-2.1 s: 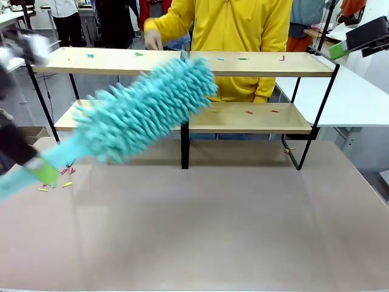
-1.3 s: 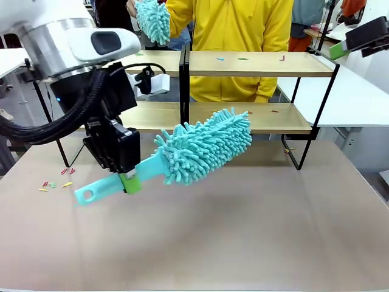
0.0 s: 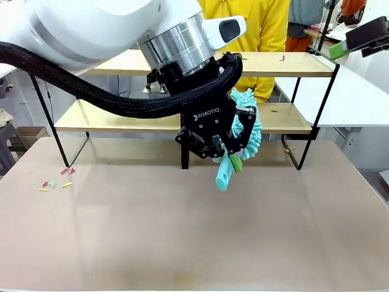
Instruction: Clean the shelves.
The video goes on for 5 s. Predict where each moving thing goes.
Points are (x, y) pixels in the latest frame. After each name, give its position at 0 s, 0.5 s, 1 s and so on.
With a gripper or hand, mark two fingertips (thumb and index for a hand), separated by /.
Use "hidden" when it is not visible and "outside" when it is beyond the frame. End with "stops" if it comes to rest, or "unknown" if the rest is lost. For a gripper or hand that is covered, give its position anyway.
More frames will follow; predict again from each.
turquoise microfiber duster: (241, 134) (233, 127) (225, 121) (218, 114) (229, 115) (240, 116) (255, 118) (255, 118) (256, 118) (261, 118) (269, 118)
turquoise microfiber duster: hidden hidden hidden hidden hidden hidden (204, 129) hidden hidden (198, 40) (207, 42)
small orange-red clip: hidden hidden hidden (249, 112) hidden hidden hidden hidden hidden (281, 116) (291, 120)
small dark red clip: (275, 111) (275, 111) (275, 111) (275, 111) (275, 111) (275, 111) hidden (275, 111) (276, 111) (280, 111) (293, 115)
hand on the left: outside outside outside (130, 47)/(125, 52) (150, 84)/(144, 88) (169, 121)/(164, 124) (180, 107)/(177, 111) outside outside outside outside
robot's left gripper: (239, 168)/(232, 170) (231, 157)/(225, 158) (218, 131)/(213, 133) (225, 128)/(220, 129) (228, 129)/(223, 130) (243, 132)/(238, 133) (261, 135)/(256, 135) (256, 135)/(251, 135) (255, 136)/(250, 136) (259, 135)/(254, 135) (254, 135)/(250, 135)

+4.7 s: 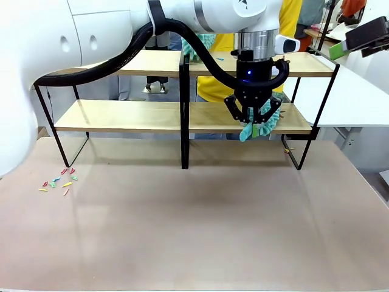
turquoise microfiber duster: (263, 118) (274, 118) (271, 130) (268, 142) (263, 148) (231, 146) (173, 131) (147, 114) (90, 87) (9, 55) hidden
turquoise microfiber duster: (198, 40) (214, 43) (242, 43) (271, 44) (283, 44) (293, 46) (301, 48) (306, 48) (313, 36) (280, 63) (222, 127)
small blue clip: (220, 59) (222, 60) hidden hidden hidden hidden hidden hidden (316, 158) stops
small red clip: (283, 58) (283, 58) hidden hidden hidden hidden hidden hidden hidden (327, 171) (327, 171)
small orange-red clip: (281, 116) (298, 123) (295, 146) (292, 168) (291, 173) stops
small dark red clip: (282, 111) (300, 117) (304, 143) (309, 168) (310, 173) stops
hand on the left: outside outside outside outside outside (277, 26)/(274, 37) (283, 26)/(280, 38) (285, 27)/(282, 37) (282, 28)/(278, 37) (253, 60)/(246, 68) (208, 110)/(203, 115)
robot's left gripper: (255, 137)/(250, 137) (255, 137)/(251, 136) (257, 145)/(253, 143) (236, 151)/(232, 149) (226, 164)/(223, 162) (183, 171)/(181, 168) (108, 173)/(106, 172) (114, 184)/(113, 183) (41, 144)/(41, 143) outside outside

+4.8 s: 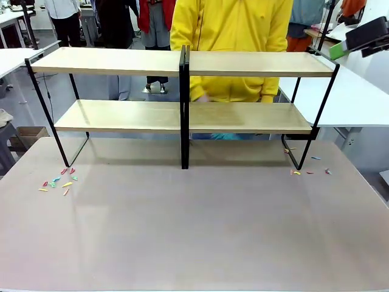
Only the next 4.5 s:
turquoise microfiber duster: hidden hidden hidden hidden hidden hidden (79, 169) (80, 198) (80, 203) (80, 203)
hand on the left: (213, 106)/(208, 112) (201, 116)/(196, 120) (189, 126)/(184, 129) (177, 135)/(172, 137) outside outside outside outside outside outside
hand on the right: outside outside outside (239, 134)/(236, 139) (242, 134)/(240, 139) (246, 134)/(244, 139) stops
robot's left gripper: outside outside outside outside outside (2, 204)/(5, 201) (12, 180)/(16, 177) (11, 171)/(18, 164) outside outside/(4, 127)
robot's right gripper: (361, 55)/(331, 55) (361, 55)/(331, 55) (361, 55)/(331, 55) (361, 55)/(331, 55) (323, 128)/(309, 110) (303, 173)/(287, 148) (308, 163)/(294, 138) (308, 165)/(294, 139) (309, 154)/(297, 126) (329, 120)/(328, 80)

